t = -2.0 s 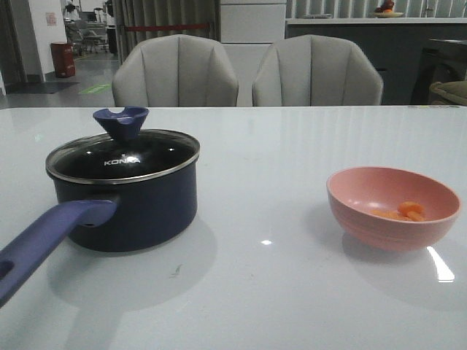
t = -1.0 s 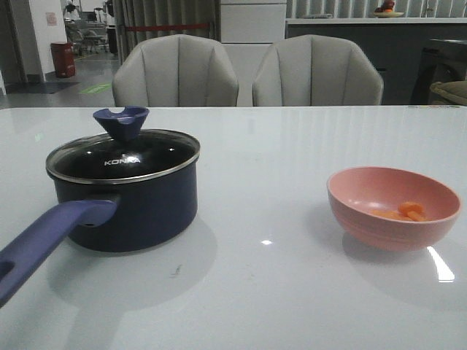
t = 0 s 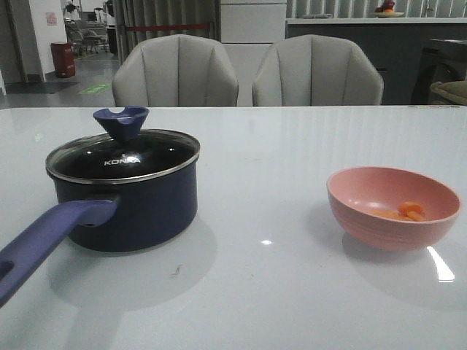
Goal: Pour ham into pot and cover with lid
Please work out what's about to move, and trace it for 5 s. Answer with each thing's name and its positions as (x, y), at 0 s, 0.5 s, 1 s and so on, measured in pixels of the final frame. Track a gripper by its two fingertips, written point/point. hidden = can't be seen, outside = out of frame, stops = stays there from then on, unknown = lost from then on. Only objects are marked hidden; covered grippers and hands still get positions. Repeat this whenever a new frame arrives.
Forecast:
glass lid with blue knob: (123, 151) (123, 151) (123, 151) (123, 151) (123, 151) (123, 151) (123, 151) (123, 151) (123, 151) (123, 151) (112, 120)
left gripper: outside outside outside (0, 40)/(26, 29) (37, 64)/(103, 56) (80, 100)/(151, 100) (84, 123)/(155, 125) (86, 127)/(158, 128) (87, 127)/(156, 128) (89, 127)/(153, 128) (79, 93)/(142, 96)

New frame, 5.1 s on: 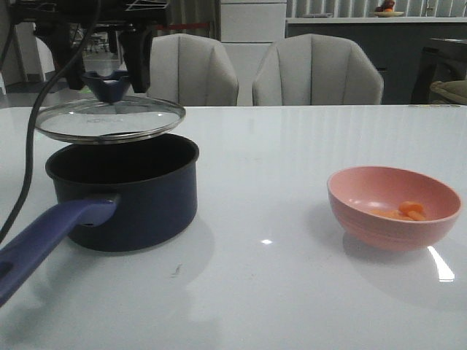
glass lid with blue knob: (110, 115) (23, 83) (7, 162) (9, 200) (10, 214) stops
left gripper: (77, 88)/(140, 91) (0, 57)/(44, 56) outside outside outside outside outside outside outside outside outside

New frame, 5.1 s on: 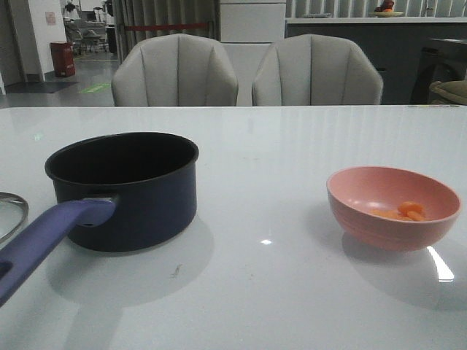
pink bowl: (393, 208) (391, 205) (389, 202) (369, 189) (286, 142) (203, 95) (132, 61) (102, 68) (106, 55) (118, 51) (128, 44)
orange ham slices: (401, 214) (400, 212) (399, 209) (379, 198) (295, 156) (211, 115) (140, 88) (113, 106) (129, 119) hidden hidden
right gripper: outside outside outside (408, 193)/(429, 194) (325, 143)/(345, 145) (243, 93)/(262, 97) (170, 62)/(188, 67) (129, 91)/(145, 97) (133, 90)/(147, 100) (150, 75)/(167, 82) (168, 54)/(186, 59)

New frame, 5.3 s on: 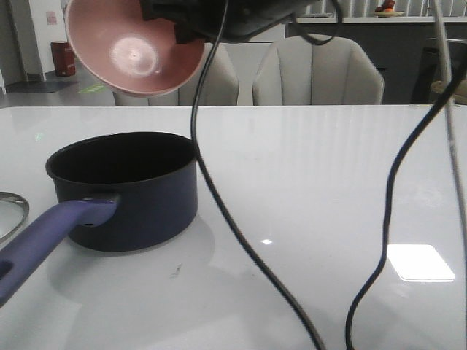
pink bowl: (135, 39) (339, 70) (360, 161) (357, 191) (355, 202) stops
right gripper: (180, 39)/(200, 42) (374, 71)/(398, 73) (396, 161)/(420, 157) (391, 150)/(421, 149) outside outside outside outside outside outside outside

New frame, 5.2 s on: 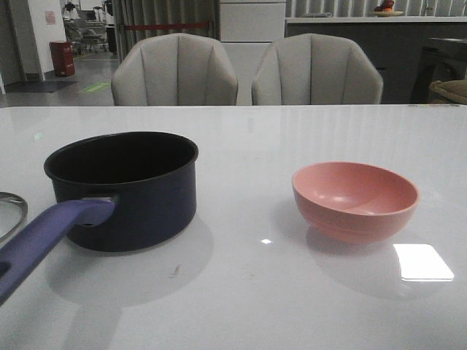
glass lid with blue knob: (10, 216) (10, 216) (10, 216) (10, 213) (10, 209) (11, 168) (19, 127) (62, 105) (104, 138) (113, 135) (119, 142)
left gripper: outside outside outside outside outside outside outside (27, 87)/(85, 85) (75, 119)/(131, 121) (84, 117)/(139, 116) (91, 125)/(146, 124)

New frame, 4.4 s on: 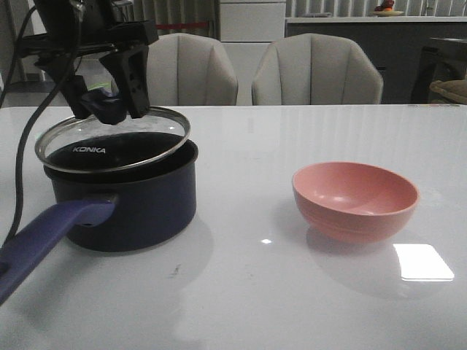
glass lid with blue knob: (112, 135) (117, 139) (122, 146) (121, 144) (120, 143) (119, 142) (119, 145) (118, 149) stops
left gripper: (83, 117)/(139, 117) (89, 122)/(143, 121) (95, 130)/(149, 129) (94, 127)/(148, 127) (93, 126)/(148, 126) (92, 125)/(147, 125) (91, 126)/(147, 126) (91, 128)/(147, 128) (91, 129)/(148, 129) (91, 121)/(150, 121) (96, 79)/(158, 78)

